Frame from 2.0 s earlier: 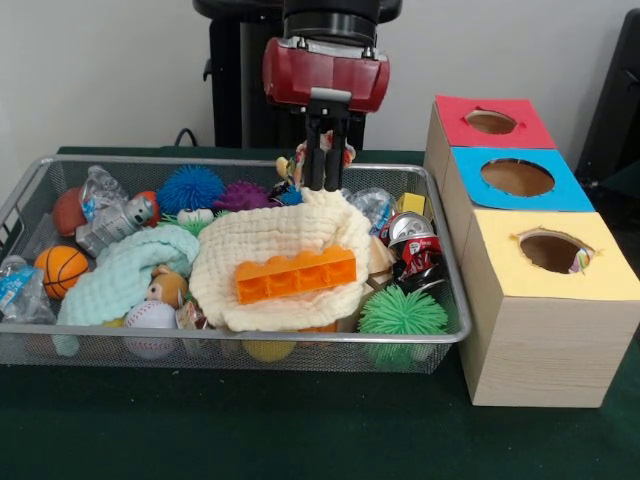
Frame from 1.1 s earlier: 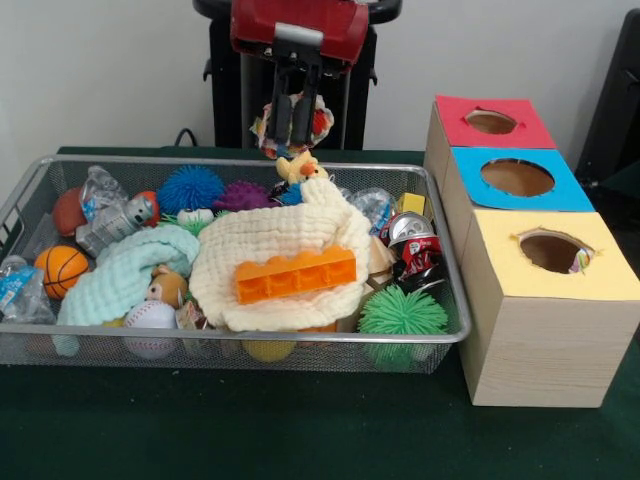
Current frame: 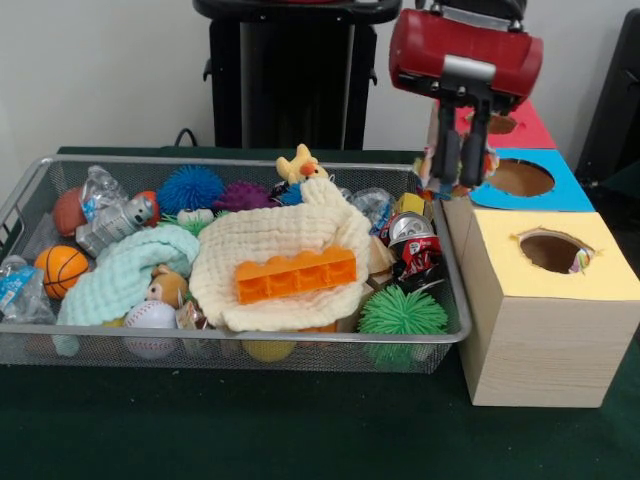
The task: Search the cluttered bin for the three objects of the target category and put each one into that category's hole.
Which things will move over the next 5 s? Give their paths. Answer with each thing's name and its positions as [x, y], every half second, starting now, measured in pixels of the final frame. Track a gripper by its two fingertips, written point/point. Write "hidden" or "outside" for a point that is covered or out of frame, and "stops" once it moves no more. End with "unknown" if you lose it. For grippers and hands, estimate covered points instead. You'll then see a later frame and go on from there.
colorful crumpled paper ball: [456, 170] [473, 201] [476, 225] [506, 231] [529, 241] [529, 247] [542, 233] [549, 226] [544, 231] [549, 239] [555, 242]
gripper: [451, 176]/[451, 176] [473, 197]/[473, 197] [464, 225]/[464, 225] [491, 228]/[491, 228] [523, 233]/[523, 233] [525, 248]/[525, 248] [531, 231]/[531, 231] [541, 217]/[541, 217] [538, 222]/[538, 222] [537, 232]/[537, 232] [549, 235]/[549, 235]

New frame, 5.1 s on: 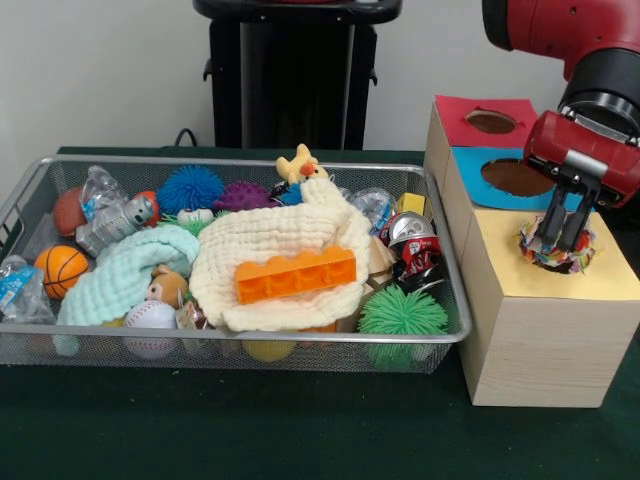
colorful crumpled paper ball: [556, 242] [551, 243] [551, 246] [548, 245] [550, 244] [553, 245] [554, 246] [551, 246] [553, 247] [563, 248] [573, 248]
gripper: [550, 235]/[550, 235] [542, 236]/[542, 236] [540, 236]/[540, 236] [531, 235]/[531, 235] [534, 233]/[534, 233] [546, 231]/[546, 231] [537, 237]/[537, 237] [532, 237]/[532, 237] [538, 236]/[538, 236] [562, 236]/[562, 236] [561, 236]/[561, 236]

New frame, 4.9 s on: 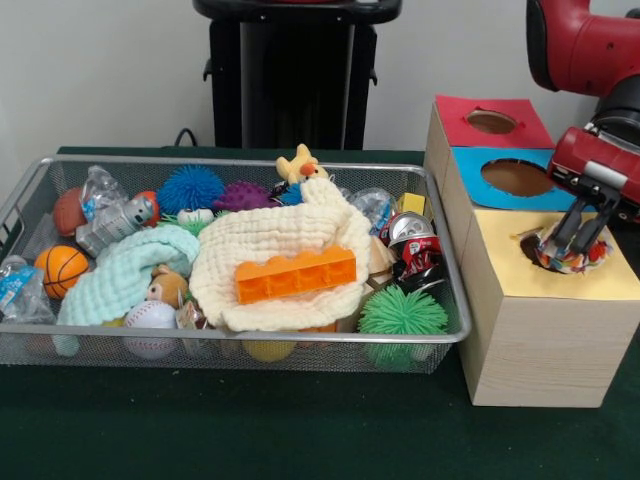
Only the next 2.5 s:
colorful crumpled paper ball: [573, 248] [571, 248] [574, 244] [583, 229] [588, 229] [592, 233]
gripper: [562, 236]/[562, 236] [560, 235]/[560, 235] [565, 228]/[565, 228] [574, 208]/[574, 208] [577, 211]/[577, 211] [594, 214]/[594, 214]

